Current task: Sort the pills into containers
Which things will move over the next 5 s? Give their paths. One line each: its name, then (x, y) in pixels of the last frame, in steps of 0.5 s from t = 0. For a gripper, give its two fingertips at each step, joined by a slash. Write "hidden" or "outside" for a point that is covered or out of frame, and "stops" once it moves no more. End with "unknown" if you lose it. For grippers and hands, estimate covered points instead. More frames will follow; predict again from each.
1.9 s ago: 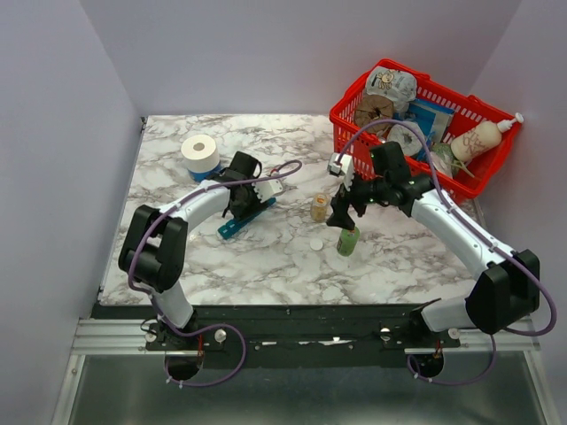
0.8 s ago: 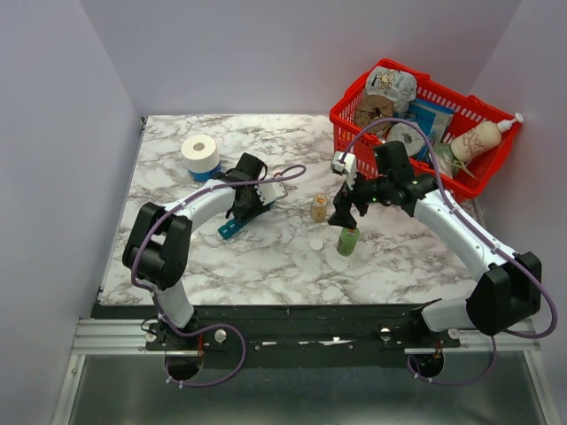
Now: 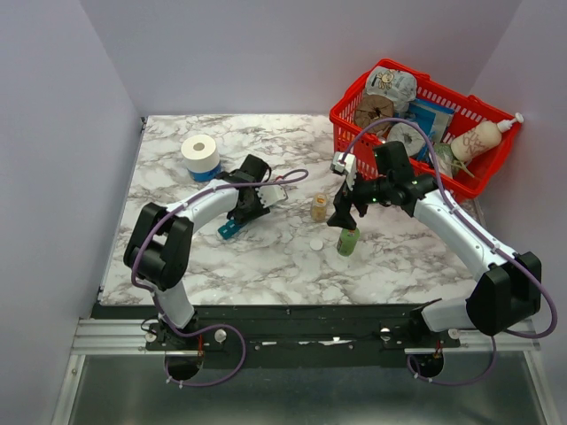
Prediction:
white pill bottle: hidden hidden hidden hidden hidden hidden (244, 202) (242, 194) (242, 192) (249, 190) (252, 191)
robot's left gripper: (235, 207)/(242, 222) (237, 206)/(244, 221) (237, 203)/(244, 218) (238, 205)/(244, 221) (237, 205)/(244, 220) (237, 208)/(245, 223) (239, 201)/(253, 214) (242, 189)/(258, 202) (239, 198)/(250, 212) (244, 204)/(253, 218) (243, 207)/(251, 221)

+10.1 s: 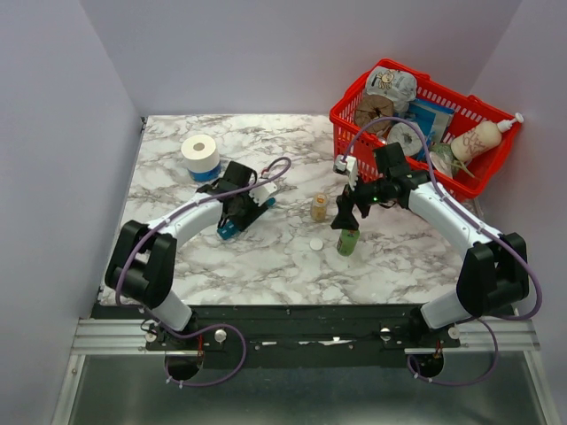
white pill bottle: (259, 193) (244, 192) (242, 192) (233, 211) (232, 214) (233, 214) (235, 216) (252, 226) (282, 231) (288, 232) (289, 233)
white bottle cap: (316, 244) (316, 244) (316, 244) (316, 244) hidden hidden hidden (304, 212) (305, 221) stops
robot's left gripper: (239, 213)/(250, 226) (241, 202)/(254, 215) (242, 185)/(256, 200) (235, 200)/(249, 217) (234, 203)/(247, 220) (234, 204)/(248, 220) (237, 206)/(250, 223) (258, 217)/(267, 236) (292, 226)/(296, 245) (297, 229)/(300, 248) (297, 231)/(300, 250)
robot's right gripper: (331, 225)/(340, 204) (330, 212)/(336, 186) (315, 218)/(306, 188) (313, 245)/(301, 218) (320, 254)/(309, 231) (320, 254)/(311, 236) (317, 251)/(312, 241) (304, 220)/(300, 207) (308, 229)/(302, 215) (305, 233)/(299, 219) (304, 232)/(298, 218)

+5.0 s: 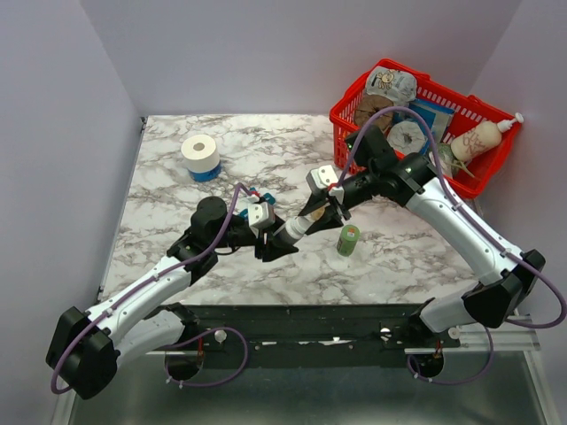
white bottle cap: (301, 224) (300, 223) (300, 226) (299, 229) (295, 231) (288, 220) (287, 214) (292, 224) (296, 231) (297, 234) (294, 229)
robot's left gripper: (297, 231)/(300, 250) (297, 234)/(299, 253) (296, 235)/(299, 254) (297, 238)/(299, 256) (295, 240)/(298, 258) (289, 227)/(296, 243) (287, 221)/(295, 237) (294, 230)/(299, 249) (298, 237)/(300, 257) (299, 239)/(300, 259) (295, 235)/(299, 255)
robot's right gripper: (304, 232)/(298, 218) (303, 230)/(298, 216) (304, 233)/(298, 220) (302, 236)/(296, 223) (299, 239)/(293, 226) (287, 226)/(286, 214) (283, 230)/(283, 210) (304, 244)/(287, 209) (306, 253)/(285, 225) (302, 249)/(288, 229) (294, 242)/(285, 227)

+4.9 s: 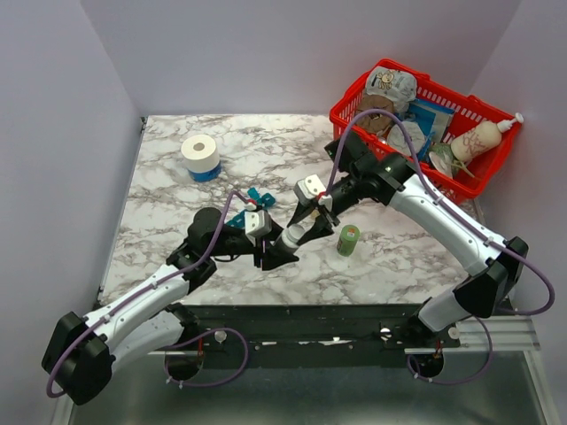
white pill bottle: (288, 240) (282, 221) (281, 221) (286, 230) (290, 234) (286, 225) (286, 226) (289, 231) (293, 235) (291, 233) (287, 216)
white bottle cap: (295, 232) (287, 210) (286, 211) (292, 222) (298, 226) (291, 214) (292, 216) (295, 222) (299, 227) (298, 224) (293, 206)
robot's left gripper: (297, 238)/(300, 258) (283, 208)/(295, 224) (288, 207)/(298, 225) (297, 229)/(299, 249) (302, 231)/(302, 252) (297, 221)/(302, 240) (290, 201)/(301, 217) (297, 225)/(301, 245) (304, 234)/(304, 254) (301, 230)/(303, 249) (290, 208)/(301, 224)
robot's right gripper: (296, 245)/(287, 229) (281, 216)/(281, 202) (285, 218)/(281, 186) (307, 242)/(284, 208) (300, 242)/(287, 223) (290, 229)/(285, 213) (282, 214)/(284, 190) (310, 236)/(293, 198) (311, 248)/(292, 223) (297, 235)/(290, 220) (286, 222)/(287, 198)

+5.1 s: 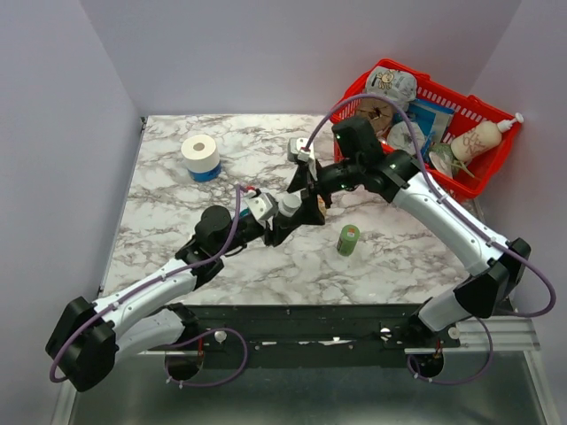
white pill bottle: (286, 212) (291, 238) (294, 242) (287, 229) (282, 226) (289, 237) (289, 234) (290, 227) (301, 221) (330, 215) (338, 217)
white bottle cap: (291, 202) (298, 230) (302, 235) (291, 219) (285, 217) (296, 228) (295, 226) (294, 217) (304, 210) hidden hidden
robot's left gripper: (291, 207)/(302, 224) (301, 232)/(303, 253) (304, 237)/(305, 258) (290, 222)/(300, 238) (287, 213)/(297, 230) (300, 232)/(305, 252) (299, 234)/(304, 254) (290, 222)/(299, 239) (276, 208)/(294, 236) (249, 200)/(273, 226) (241, 205)/(265, 228)
robot's right gripper: (288, 223)/(286, 193) (309, 246)/(286, 211) (302, 250)/(289, 233) (283, 226)/(284, 213) (286, 205)/(284, 170) (302, 253)/(284, 224) (294, 242)/(287, 227) (281, 226)/(279, 211) (293, 215)/(293, 202) (327, 212)/(332, 201) (327, 215)/(336, 199)

